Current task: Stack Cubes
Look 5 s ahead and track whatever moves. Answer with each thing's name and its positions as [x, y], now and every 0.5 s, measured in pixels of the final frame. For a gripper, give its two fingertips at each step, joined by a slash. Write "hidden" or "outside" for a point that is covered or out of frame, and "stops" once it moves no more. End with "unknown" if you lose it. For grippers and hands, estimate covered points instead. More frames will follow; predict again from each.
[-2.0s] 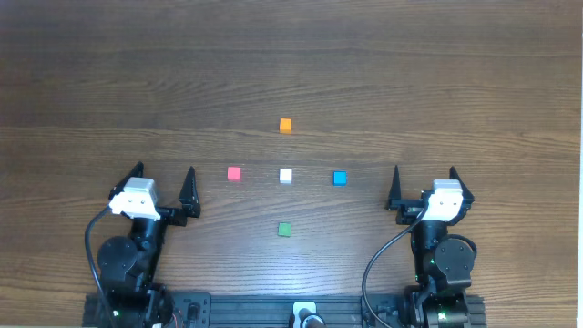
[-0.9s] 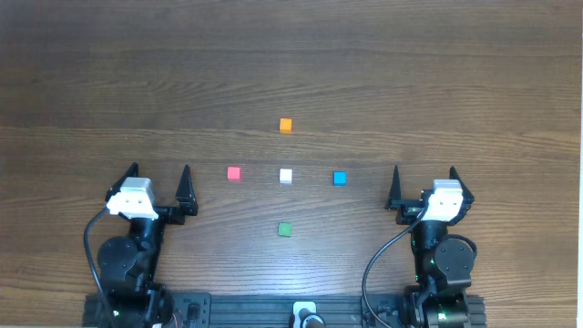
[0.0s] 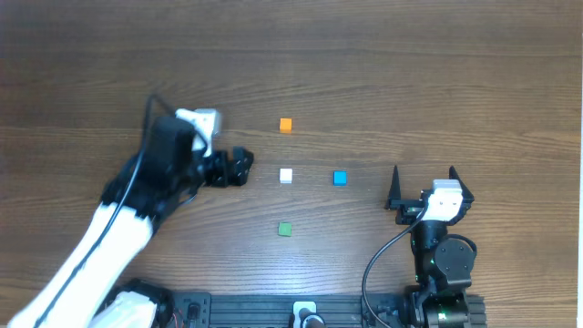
robot's left gripper: [214, 156]/[252, 157] [218, 180]/[253, 174] [218, 179]/[250, 177] [220, 176]/[246, 178] [224, 174]/[245, 175] [227, 174]/[243, 175] [232, 174]/[240, 175] [247, 158]/[256, 158] [274, 167]/[283, 166] [278, 172]/[287, 171] [282, 174]/[291, 174]

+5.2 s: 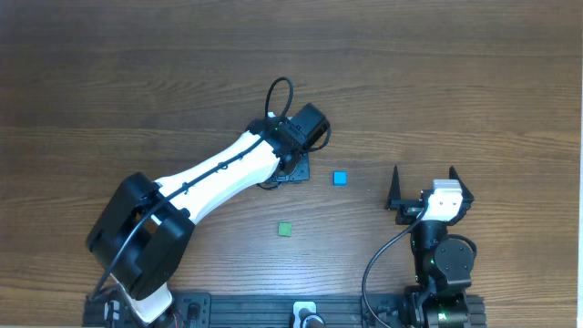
robot's left gripper: [281, 173]/[290, 173] [282, 172]/[290, 171] [283, 172]/[291, 171] [284, 172]/[292, 171] [283, 172]/[292, 172] [283, 173]/[292, 172] [283, 173]/[292, 172] [281, 173]/[293, 172] [272, 169]/[306, 167] [274, 110]/[305, 105] [276, 123]/[302, 122]

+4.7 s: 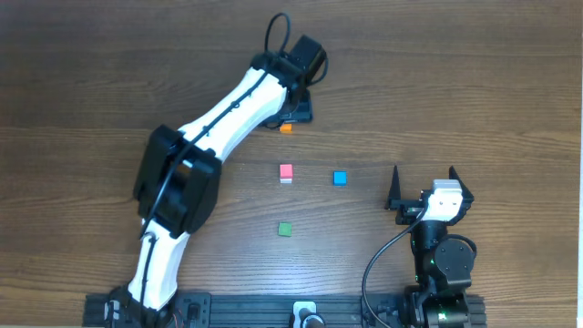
robot's left gripper: [271, 119]/[299, 116] [277, 122]/[303, 122] [280, 126]/[302, 127] [286, 127]/[296, 127] [287, 127]/[295, 127] [296, 125]/[306, 124] [286, 165]/[295, 164] [284, 162]/[294, 160] [285, 166]/[294, 165] stops

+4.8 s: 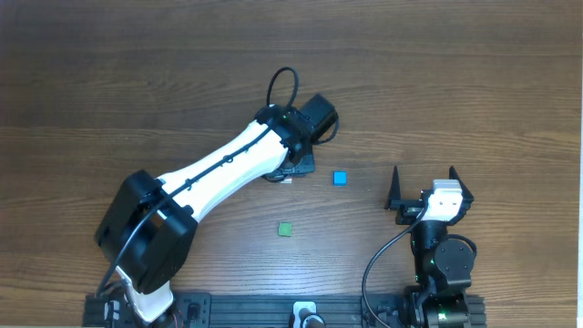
robot's left gripper: [283, 168]/[292, 167] [283, 168]/[292, 167] [283, 168]/[292, 166] [282, 168]/[291, 167] [283, 168]/[292, 166] [283, 167]/[293, 166] [282, 168]/[291, 167] [282, 168]/[291, 167] [279, 168]/[294, 167] [266, 167]/[308, 161] [182, 104]/[227, 81]

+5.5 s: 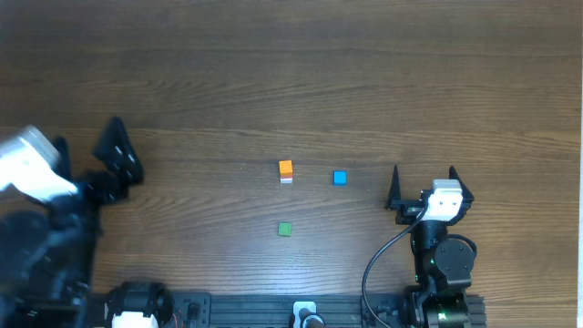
robot's left gripper: [66, 137]/[119, 119] [125, 156]/[174, 157] [140, 159]/[187, 163] [146, 165]/[192, 169] stops
robot's right gripper: [401, 167]/[452, 167] [401, 167]/[452, 167] [401, 167]/[452, 167] [401, 167]/[452, 167] [401, 167]/[452, 167] [400, 165]/[450, 165] [388, 165]/[429, 169] [385, 166]/[432, 176] [308, 203]/[356, 202] [275, 222]/[320, 224] [271, 229]/[313, 236]

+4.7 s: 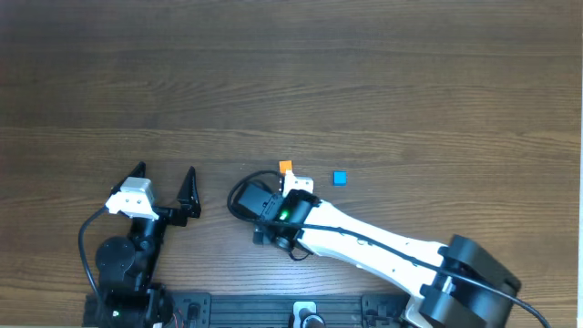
robot's right gripper: [272, 227]/[315, 231] [272, 230]/[314, 237] [269, 230]/[310, 235] [273, 230]/[302, 233] [277, 230]/[298, 231] [281, 230]/[294, 231] [284, 228]/[285, 228] [289, 226]/[292, 226] [287, 227]/[291, 227] [283, 222]/[287, 222] [283, 195]/[288, 195]

